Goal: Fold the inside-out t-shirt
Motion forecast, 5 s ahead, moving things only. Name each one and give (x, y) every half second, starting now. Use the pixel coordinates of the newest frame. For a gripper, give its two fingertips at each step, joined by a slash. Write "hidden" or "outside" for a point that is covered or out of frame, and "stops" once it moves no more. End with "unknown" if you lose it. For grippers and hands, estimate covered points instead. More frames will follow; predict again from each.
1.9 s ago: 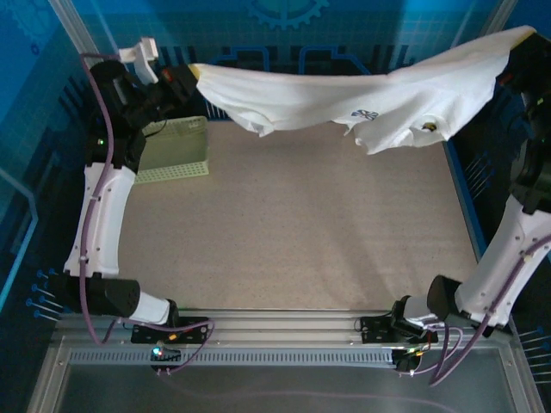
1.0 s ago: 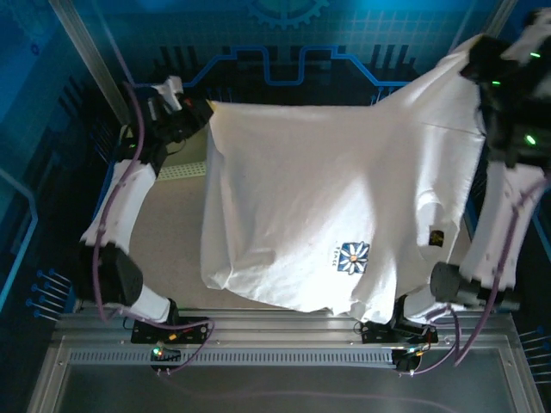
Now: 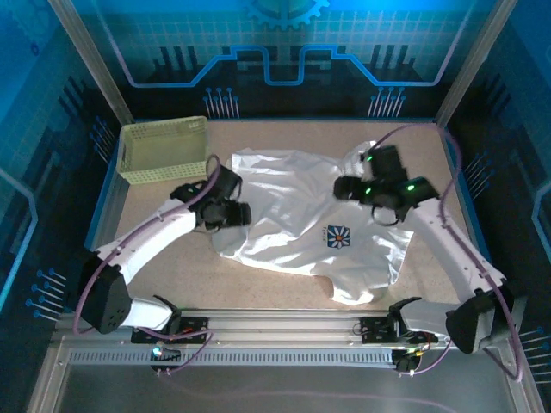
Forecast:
white t-shirt with flower print: (317, 216) (317, 216) (322, 214) (327, 212) stops
robot's left gripper: (222, 220)/(244, 218) (224, 243)/(243, 244) (226, 247)/(250, 248) (227, 247)/(253, 250) (207, 239)/(225, 237) (239, 250)/(265, 260) (219, 255)/(239, 258) (207, 255)/(220, 255) (228, 256)/(236, 256) (221, 266)/(234, 266) (224, 267)/(235, 265)
robot's right gripper: (340, 188)/(363, 192) (314, 245)/(336, 248) (326, 239)/(347, 245) (333, 234)/(353, 241) (355, 228)/(374, 238) (354, 227)/(374, 236) (363, 227)/(382, 238) (372, 229)/(390, 240) (371, 225)/(391, 235) (356, 228)/(378, 235) (355, 229)/(377, 235)

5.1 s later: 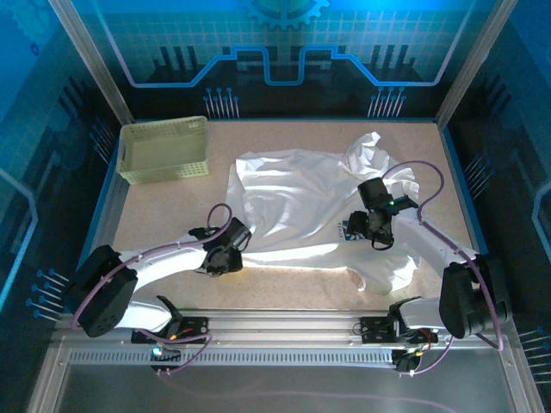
white t-shirt with flower print: (329, 213) (327, 212) (326, 211) (326, 194) (323, 177) (322, 178) (322, 182) (325, 194) (325, 204) (325, 215) (324, 223)
robot's left gripper: (224, 266)/(234, 264) (223, 261)/(225, 260) (229, 250)/(230, 249) (232, 209)/(234, 209) (223, 200)/(224, 200) (223, 200)/(224, 200) (222, 203)/(222, 203) (222, 200)/(223, 200) (231, 206)/(232, 205) stops
robot's right gripper: (355, 229)/(377, 235) (360, 231)/(382, 237) (344, 251)/(367, 254) (335, 219)/(356, 222) (353, 218)/(375, 222) (356, 247)/(376, 252) (385, 227)/(386, 228) (425, 195)/(426, 195) (377, 204)/(380, 205) (367, 190)/(385, 192) (378, 208)/(394, 213)

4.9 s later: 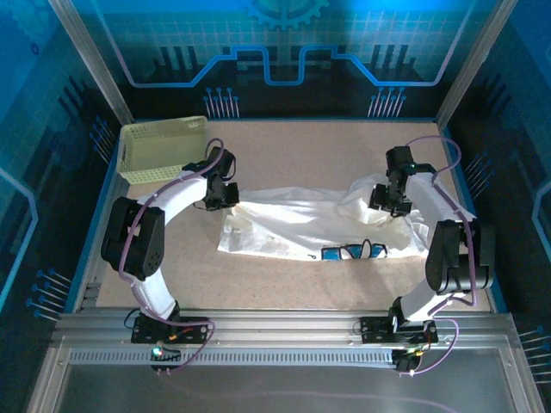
robot's left gripper: (228, 204)/(229, 204) (225, 207)/(226, 206) (225, 207)/(226, 207) (225, 208)/(226, 208) (225, 207)/(226, 207) (226, 207)/(226, 207) (226, 207)/(227, 207) (226, 208)/(227, 208) (221, 209)/(226, 207) (225, 213)/(239, 212) (227, 228)/(248, 230)
robot's right gripper: (376, 207)/(392, 211) (384, 198)/(395, 204) (382, 202)/(392, 208) (385, 206)/(388, 207) (396, 196)/(398, 197) (391, 201)/(397, 204) (392, 205)/(394, 206) (416, 193)/(416, 193) (444, 201)/(445, 201) (439, 200)/(439, 200) (437, 199)/(437, 200)

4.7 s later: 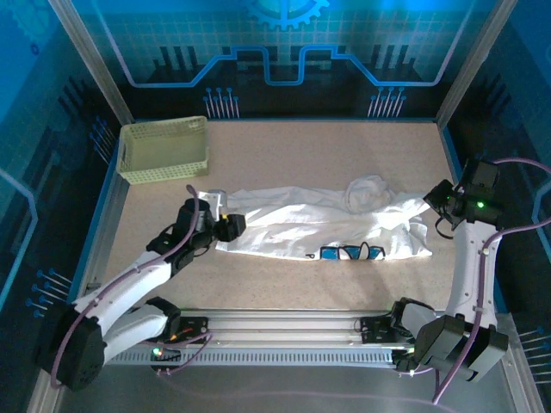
white t-shirt with flower print: (325, 223) (325, 223) (325, 223) (325, 223) (325, 223) (325, 223) (325, 223) (325, 223) (327, 212) (348, 175) (354, 199)
robot's left gripper: (227, 217)/(243, 218) (226, 227)/(244, 228) (229, 193)/(238, 192) (211, 191)/(231, 186) (230, 215)/(244, 214) (230, 210)/(236, 210) (233, 206)/(237, 205) (235, 207)/(239, 207) (227, 185)/(227, 185) (191, 141)/(192, 141) (154, 143)/(154, 143)
robot's right gripper: (437, 199)/(438, 200) (436, 200)/(436, 201) (435, 200)/(435, 201) (434, 200)/(434, 200) (432, 199)/(433, 200) (431, 201)/(432, 201) (431, 201)/(432, 202) (431, 201)/(432, 202) (449, 180)/(450, 181) (537, 120)/(537, 121) outside

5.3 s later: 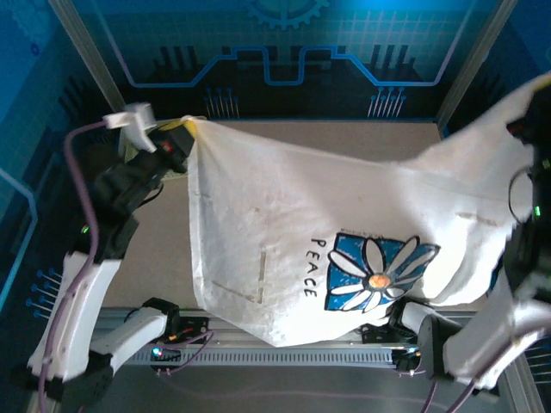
white t-shirt with flower print: (355, 223) (317, 224) (317, 213) (322, 192) (334, 152) (330, 178) (322, 179) (314, 190) (313, 192) (312, 194) (312, 205)
robot's left gripper: (190, 121)/(190, 121) (216, 152)/(216, 152) (220, 157)/(220, 157) (208, 130)/(208, 130) (159, 109)/(159, 109) (121, 105)/(121, 105) (173, 95)/(173, 95) (209, 130)/(209, 130) (215, 122)/(215, 121) (217, 119)/(217, 119) (210, 144)/(210, 144)
robot's right gripper: outside (411, 107)/(411, 108) (386, 108)/(386, 108) (425, 70)/(425, 70) (533, 56)/(534, 56) outside (499, 25)/(500, 25) (415, 84)/(416, 84) (398, 81)/(399, 81) (395, 95)/(396, 95) (404, 154)/(404, 155)

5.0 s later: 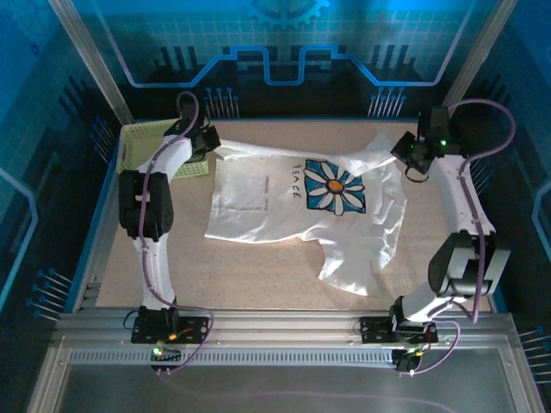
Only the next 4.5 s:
robot's left gripper: (210, 143)/(210, 143) (208, 156)/(208, 156) (208, 166)/(210, 165) (206, 149)/(219, 145) (235, 164)/(246, 160) (225, 174)/(236, 169) (225, 175)/(236, 170) (214, 176)/(230, 170) (228, 186)/(243, 181) (233, 214)/(248, 210)
robot's right gripper: (404, 154)/(404, 154) (403, 192)/(403, 192) (402, 208)/(403, 209) (405, 181)/(422, 194) (382, 155)/(397, 165) (392, 162)/(392, 163) (398, 140)/(407, 148) (385, 166)/(401, 177) (361, 201)/(377, 209) (361, 211)/(376, 220)

